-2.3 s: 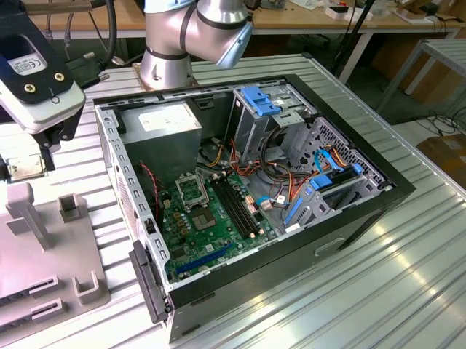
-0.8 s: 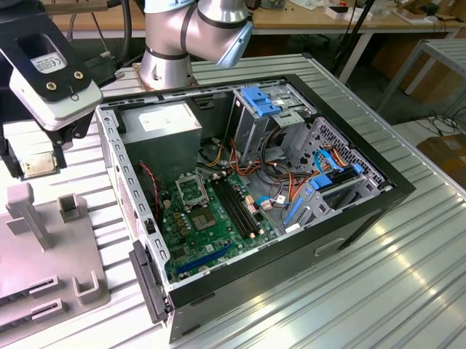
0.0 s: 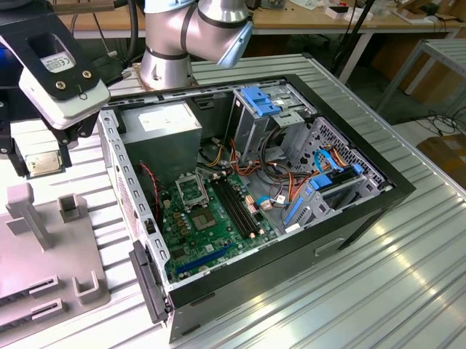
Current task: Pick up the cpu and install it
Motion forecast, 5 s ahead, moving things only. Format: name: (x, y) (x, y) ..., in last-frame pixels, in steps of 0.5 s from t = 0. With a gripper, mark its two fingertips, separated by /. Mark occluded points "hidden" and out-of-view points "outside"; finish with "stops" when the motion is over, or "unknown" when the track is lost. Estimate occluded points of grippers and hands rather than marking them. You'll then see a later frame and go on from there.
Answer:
square silver CPU chip: (44, 164) (48, 163) (51, 162) (56, 161) (60, 160) (64, 160) (67, 159) (70, 159) (72, 158) (74, 158) (78, 157)
gripper: (64, 162)/(26, 168) (67, 161)/(29, 168) (70, 160)/(33, 167) (74, 160)/(37, 166) (79, 159)/(42, 165) (82, 158)/(46, 164) (85, 157)/(49, 164) (88, 157)/(52, 163) (90, 156)/(54, 163) (92, 156)/(57, 162) (96, 155)/(60, 162)

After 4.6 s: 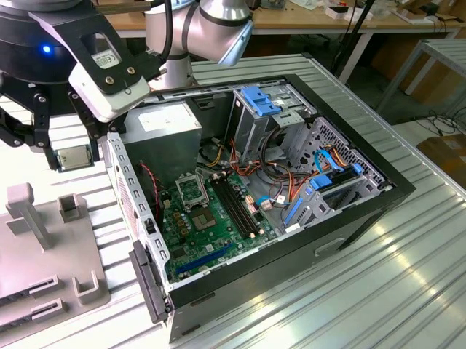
square silver CPU chip: (75, 158) (79, 157) (82, 156) (85, 155) (88, 155) (91, 154) (94, 154) (97, 153) (100, 153) (103, 152) (106, 151)
gripper: (93, 156)/(58, 162) (96, 155)/(61, 161) (100, 154)/(65, 161) (102, 154)/(68, 160) (105, 153)/(71, 160) (107, 153)/(74, 159) (110, 152)/(76, 158) (113, 152)/(80, 158) (116, 151)/(83, 157) (119, 151)/(86, 156) (122, 150)/(89, 156)

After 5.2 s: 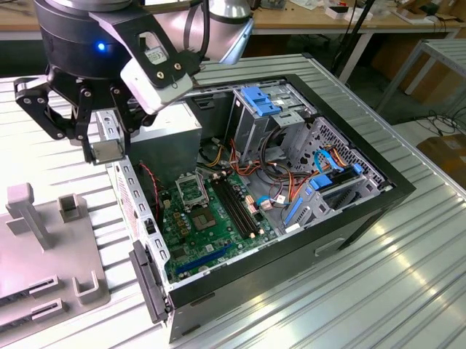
square silver CPU chip: (108, 151) (111, 150) (114, 150) (117, 149) (120, 149) (124, 148) (127, 147) (130, 147) (133, 146) (136, 145) (139, 144)
gripper: (123, 150)/(91, 155) (126, 149)/(94, 155) (129, 149)/(97, 154) (132, 148)/(100, 154) (135, 147)/(103, 153) (139, 147)/(108, 152) (142, 146)/(111, 151) (145, 145)/(114, 151) (147, 145)/(117, 150) (150, 144)/(120, 150) (153, 144)/(123, 149)

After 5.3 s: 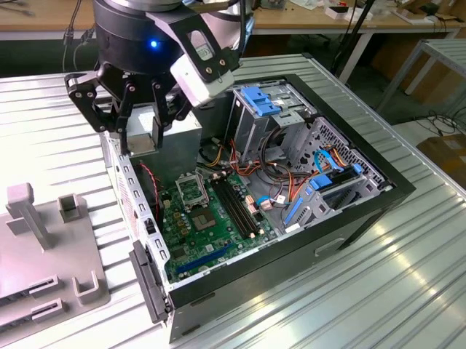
square silver CPU chip: (141, 144) (144, 143) (147, 143) (151, 142) (154, 142) (157, 141) (161, 140) (165, 140) (168, 139) (171, 138) (174, 138)
gripper: (155, 143)/(125, 149) (158, 143)/(129, 148) (161, 142)/(132, 147) (164, 142)/(135, 147) (167, 141)/(139, 146) (170, 140)/(142, 145) (173, 140)/(146, 145) (177, 139)/(150, 144) (181, 138)/(153, 143) (183, 138)/(156, 143) (187, 137)/(160, 142)

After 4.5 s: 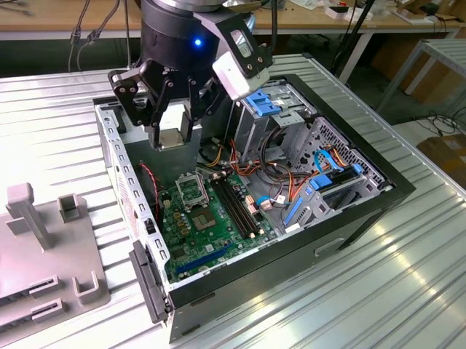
square silver CPU chip: (171, 138) (174, 138) (175, 137) (175, 137) (178, 138) (187, 138) (196, 137) (205, 136) stops
gripper: (183, 138)/(156, 143) (187, 137)/(160, 142) (187, 137)/(161, 142) (187, 137)/(161, 142) (188, 138)/(162, 142) (197, 137)/(171, 141) (205, 136)/(180, 140) (216, 135)/(192, 139) stops

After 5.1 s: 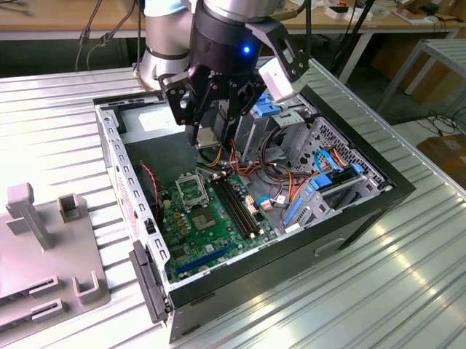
square silver CPU chip: (207, 137) (208, 142) (209, 146) (210, 150) (210, 154) (209, 159) (208, 163) (208, 168) (207, 172) (207, 175) (206, 179)
gripper: (216, 137)/(192, 141) (216, 142)/(193, 146) (218, 146)/(196, 151) (219, 149)/(197, 155) (218, 155)/(197, 160) (218, 159)/(197, 164) (217, 163)/(196, 168) (216, 167)/(196, 172) (215, 171)/(195, 176) (215, 175)/(195, 180) (214, 178)/(195, 184)

